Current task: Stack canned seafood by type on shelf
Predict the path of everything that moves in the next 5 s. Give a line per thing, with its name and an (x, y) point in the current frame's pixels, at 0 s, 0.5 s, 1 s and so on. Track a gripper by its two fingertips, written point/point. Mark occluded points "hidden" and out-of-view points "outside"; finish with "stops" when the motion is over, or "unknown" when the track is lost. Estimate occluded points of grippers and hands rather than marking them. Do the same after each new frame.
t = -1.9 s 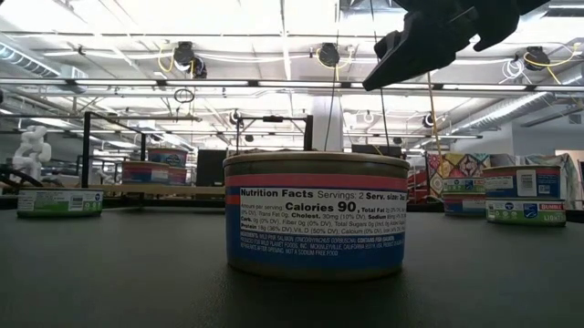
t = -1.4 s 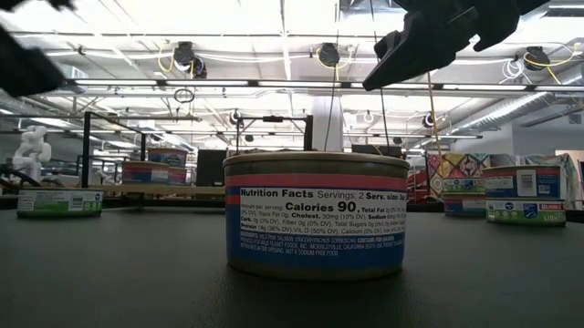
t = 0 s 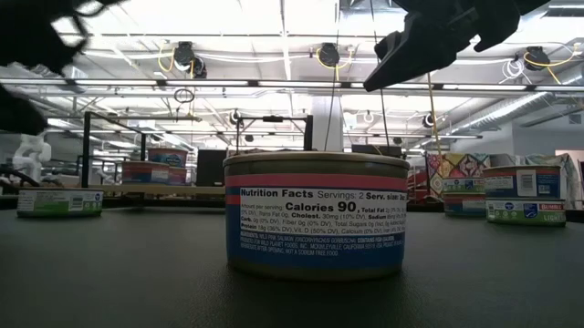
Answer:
blue and pink salmon can: hidden hidden hidden hidden hidden hidden (51, 78) (203, 138) (195, 139) (187, 140) (192, 117)
left gripper: (47, 126)/(38, 132) (34, 118)/(23, 127) outside outside outside outside (26, 36)/(18, 42) (185, 126)/(180, 127) (178, 129)/(173, 130) (170, 132)/(166, 133) (176, 110)/(171, 112)

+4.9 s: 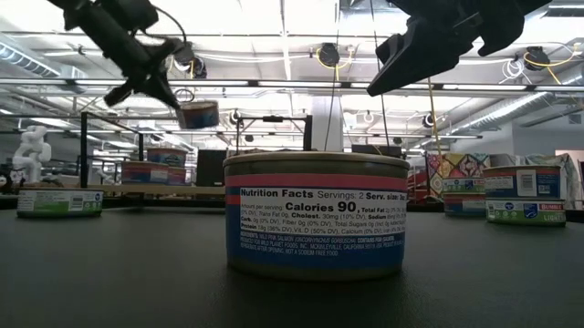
blue and pink salmon can: (198, 115) (168, 126) (157, 141) (145, 146) (149, 150) stops
left gripper: (182, 109)/(177, 111) (152, 115)/(148, 117) (142, 128)/(138, 130) (131, 131)/(127, 134) (135, 135)/(130, 138) (155, 119)/(150, 121) (175, 103)/(170, 105) (184, 116)/(179, 118) (175, 162)/(170, 163) (163, 162)/(159, 163) (166, 157)/(163, 158)
right gripper: (367, 90)/(371, 97) (367, 90)/(371, 97) (367, 90)/(371, 97) (367, 90)/(371, 97) (367, 90)/(371, 97) (365, 90)/(370, 97) (364, 90)/(369, 97) (364, 93)/(368, 100) (365, 100)/(369, 106) stops

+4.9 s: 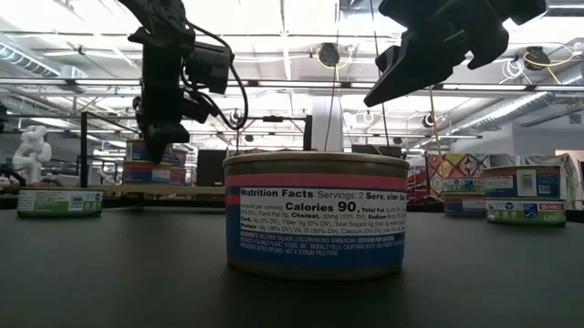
blue and pink salmon can: (522, 182) (522, 182) (522, 182) (522, 182) (522, 182) (522, 182) (522, 182) (522, 182) (520, 181) (506, 175) (490, 159)
green and white tuna can: (526, 212) (526, 212) (526, 212) (526, 212) (526, 212) (526, 212) (526, 212) (526, 212) (524, 212) (514, 210) (508, 210)
left gripper: (159, 163)/(155, 164) (197, 131)/(193, 132) (244, 97)/(241, 99) (306, 47)/(302, 54) (435, 87)/(427, 93) (492, 133)/(484, 128) (517, 168)/(511, 150) (505, 177)/(503, 156) (505, 185)/(506, 166) (506, 179)/(510, 169) (489, 157)/(496, 147)
right gripper: (363, 100)/(369, 107) (372, 108)/(377, 113) (409, 113)/(413, 116) (503, 109)/(510, 111) (544, 122)/(552, 122) (541, 132)/(549, 133) (533, 138)/(540, 140) (531, 138)/(538, 140) (527, 138)/(534, 140) (527, 138)/(534, 140) (510, 111)/(517, 113)

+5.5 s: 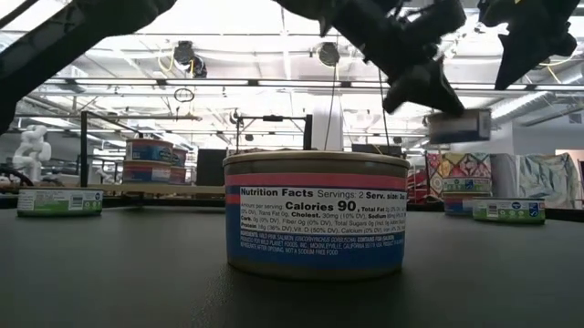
blue and pink salmon can: (459, 127) (394, 102) (324, 90) (272, 106) hidden hidden hidden hidden hidden hidden hidden
left gripper: (458, 117)/(464, 110) (393, 87)/(399, 83) (322, 73)/(327, 69) (265, 106)/(271, 103) (257, 152)/(262, 148) (257, 162)/(262, 158) (257, 169)/(263, 166) (257, 171)/(263, 168) (257, 169)/(265, 164) (256, 166)/(267, 158) (262, 154)/(274, 147)
right gripper: (495, 87)/(502, 90) (492, 85)/(498, 88) (487, 83)/(494, 85) (478, 85)/(485, 88) (456, 94)/(461, 99) (443, 90)/(448, 94) (430, 84)/(436, 89) stops

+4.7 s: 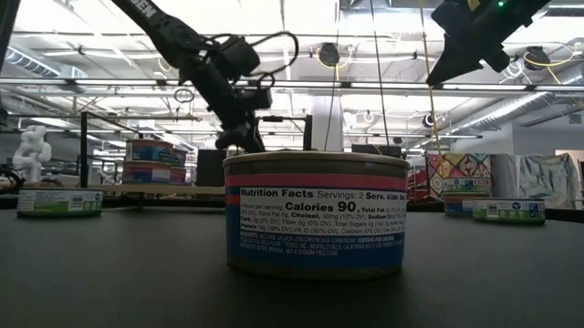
left gripper: (255, 164)/(268, 156) (269, 146)/(278, 139) (282, 128)/(288, 122) (296, 114)/(299, 108) (316, 122)/(319, 116) (314, 133)/(317, 128) (312, 149)/(316, 144) (305, 160)/(309, 155) stops
right gripper: (426, 82)/(432, 87) (426, 88)/(431, 92) (426, 93)/(431, 97) (425, 103)/(430, 107) (429, 129)/(435, 132) (436, 158)/(442, 159) (438, 174)/(451, 169) (438, 175)/(453, 169) (440, 176)/(457, 169) (444, 184)/(458, 176) (444, 182)/(454, 176)

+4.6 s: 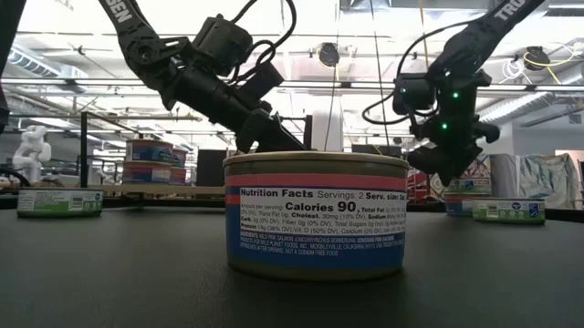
green and white tuna can: (508, 210) (508, 210) (508, 210) (508, 210) (508, 210) (508, 210) (508, 210) (508, 210) (515, 211) (539, 213) (546, 213)
green and white tuna can: (466, 186) (463, 184) (461, 183) (445, 181) (419, 202) (424, 205) (426, 207) (426, 207) (422, 207) (418, 207) (417, 207)
left gripper: (307, 161)/(311, 155) (307, 161)/(312, 155) (308, 161)/(313, 154) (308, 161)/(313, 154) (316, 153)/(320, 146) (354, 113)/(357, 107) (405, 127)/(409, 122) (412, 135)/(416, 130) (406, 148)/(411, 142) (399, 163)/(414, 154) (394, 170)/(425, 160)
right gripper: (445, 186)/(458, 178) (443, 181)/(453, 175) (441, 175)/(448, 173) (426, 171)/(431, 170) (412, 173)/(417, 172) (440, 164)/(445, 164) (461, 166)/(466, 165) (464, 189)/(469, 185) (463, 195)/(472, 191) stops

